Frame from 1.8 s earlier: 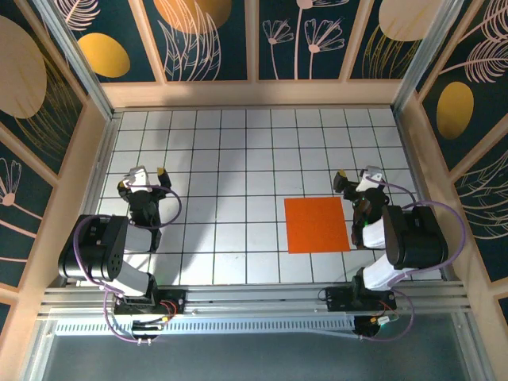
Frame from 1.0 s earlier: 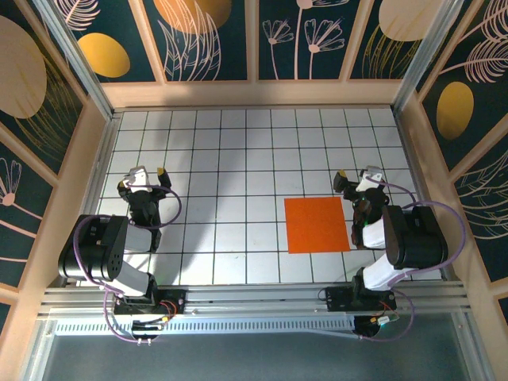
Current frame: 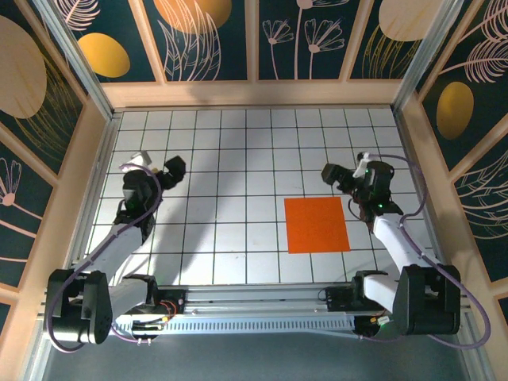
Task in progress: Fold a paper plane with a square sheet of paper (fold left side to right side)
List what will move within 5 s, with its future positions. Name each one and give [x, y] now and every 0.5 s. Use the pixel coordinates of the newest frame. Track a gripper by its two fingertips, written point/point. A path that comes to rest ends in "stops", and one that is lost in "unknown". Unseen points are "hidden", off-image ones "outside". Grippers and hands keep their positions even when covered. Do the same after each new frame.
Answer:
orange square paper: [317, 225] [317, 225] [301, 216] [284, 207] [278, 201] [275, 198] [275, 198] [275, 197] [274, 196] [273, 192] [274, 182]
robot's left gripper: [157, 169]/[178, 158] [206, 196]/[225, 187] [203, 195]/[222, 185] [197, 194]/[217, 183] [198, 193]/[218, 183] [221, 195]/[231, 190] [255, 201]/[256, 200] [253, 209]/[253, 209] [254, 208]/[254, 208] [251, 206]/[254, 205] [213, 189]/[224, 182]
robot's right gripper: [326, 168]/[346, 176] [299, 211]/[314, 217] [287, 214]/[299, 219] [264, 197]/[276, 202] [259, 189]/[270, 195] [268, 182]/[284, 186] [276, 178]/[297, 179] [277, 181]/[299, 181] [272, 190]/[292, 189] [273, 194]/[284, 193] [272, 185]/[279, 185]

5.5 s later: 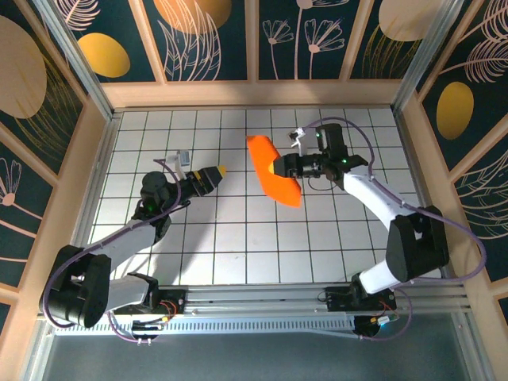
orange square paper: [275, 171] [263, 167] [259, 167] [258, 175] [256, 191] [255, 201] [257, 198] [264, 198] stops
robot's left gripper: [213, 170]/[224, 168] [225, 157]/[231, 163] [239, 164]/[239, 164] [240, 169]/[240, 169] [240, 196]/[240, 196] [237, 198]/[241, 196] [241, 191]/[248, 187] [250, 188]/[259, 184] [254, 193]/[262, 188] stops
robot's right gripper: [269, 169]/[273, 170] [261, 166]/[262, 165] [260, 163]/[262, 162] [273, 159]/[282, 160] [284, 179]/[288, 180] [278, 200]/[278, 200] [278, 200]/[278, 200] [278, 199]/[278, 199] [276, 199]/[277, 199] [281, 188]/[284, 189] [269, 190]/[276, 194]

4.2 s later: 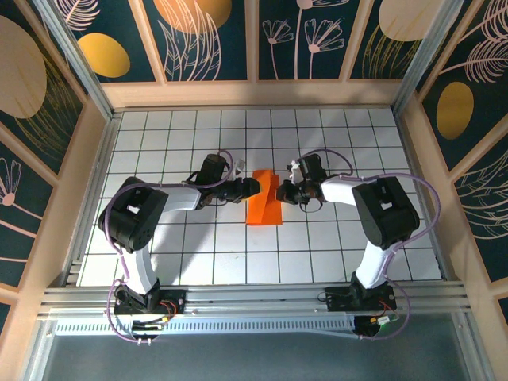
robot's left gripper: [255, 194]/[262, 190] [256, 192]/[260, 190] [257, 192]/[259, 190] [255, 192]/[260, 189] [244, 190]/[254, 187] [252, 196]/[263, 193] stops
robot's right gripper: [276, 197]/[277, 198] [277, 186]/[284, 189] [266, 193]/[272, 196] [268, 193]/[268, 193] [273, 195]/[273, 195] [274, 196]/[274, 196] [274, 196]/[276, 197] [284, 186]/[292, 188] [291, 187]/[299, 190] stops

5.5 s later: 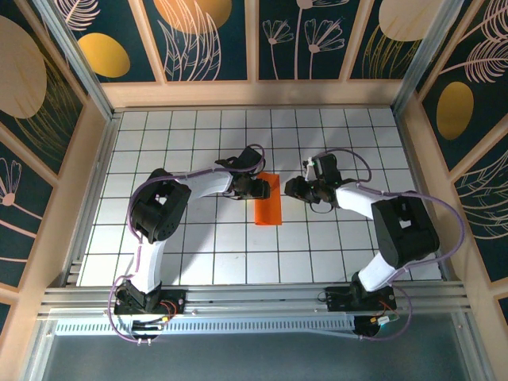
robot's left gripper: [252, 196]/[265, 196] [252, 196]/[265, 196] [252, 196]/[265, 195] [238, 187]/[256, 186] [266, 189]/[269, 189] [261, 203]/[262, 202] [256, 204]/[257, 204] [255, 199]/[255, 199] [264, 202]/[264, 202] stops
robot's right gripper: [286, 190]/[293, 193] [276, 201]/[276, 201] [275, 202]/[276, 203] [276, 203]/[276, 203] [276, 203]/[276, 203] [276, 203]/[276, 203] [276, 203]/[276, 203] [276, 203]/[276, 203] [276, 203]/[276, 203] [276, 202]/[276, 202] [270, 189]/[270, 189]

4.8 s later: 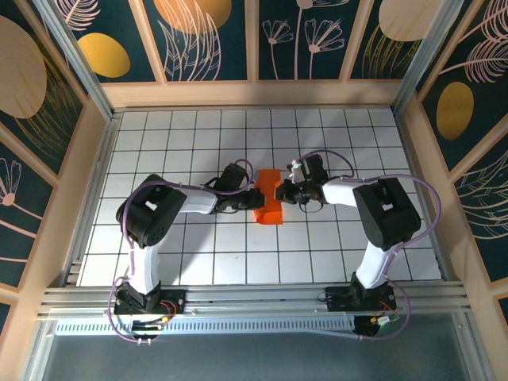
robot's left gripper: [264, 202]/[264, 202] [264, 202]/[264, 202] [261, 208]/[261, 208] [257, 215]/[257, 215] [262, 202]/[262, 202] [265, 212]/[265, 212] [262, 220]/[262, 220] [258, 229]/[258, 229] [262, 198]/[262, 198] [263, 207]/[263, 207] [263, 208]/[263, 208]
robot's right gripper: [275, 197]/[275, 197] [265, 190]/[265, 190] [266, 190]/[266, 190] [266, 190]/[266, 190] [267, 190]/[267, 190] [267, 190]/[267, 190] [267, 190]/[267, 190] [267, 190]/[267, 190] [267, 190]/[268, 190] [268, 190]/[268, 190] [272, 185]/[272, 185]

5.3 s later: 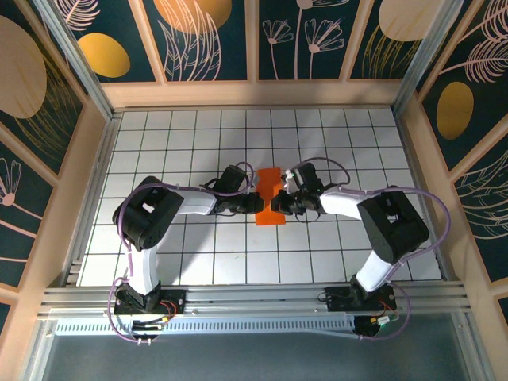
robot's left gripper: [263, 208]/[263, 208] [264, 206]/[264, 206] [263, 198]/[263, 198] [262, 196]/[262, 196] [255, 181]/[255, 181] [251, 182]/[251, 182] [264, 189]/[264, 189] [259, 184]/[259, 184] [255, 171]/[255, 171] [251, 167]/[251, 167] [261, 186]/[261, 186]

